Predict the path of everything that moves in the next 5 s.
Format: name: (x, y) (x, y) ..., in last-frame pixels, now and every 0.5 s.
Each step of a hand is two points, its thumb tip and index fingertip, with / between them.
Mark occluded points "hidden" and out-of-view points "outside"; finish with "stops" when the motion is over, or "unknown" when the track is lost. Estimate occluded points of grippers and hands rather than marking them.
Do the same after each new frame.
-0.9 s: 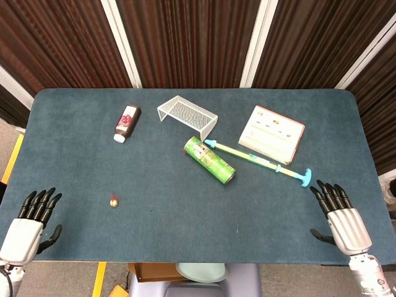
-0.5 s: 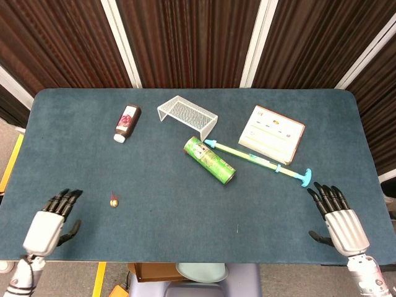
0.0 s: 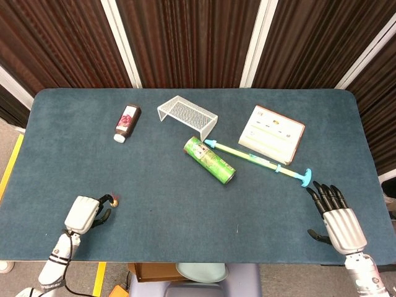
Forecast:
left hand: (110, 209)/(113, 202) (110, 204)/(113, 197) (111, 204)/(113, 198) (112, 204)/(113, 199) (112, 204)/(113, 199) (113, 204)/(113, 200) (112, 204)/(112, 200) (111, 203)/(111, 199) (109, 201)/(109, 197) (108, 202)/(109, 198) (110, 205)/(111, 201)

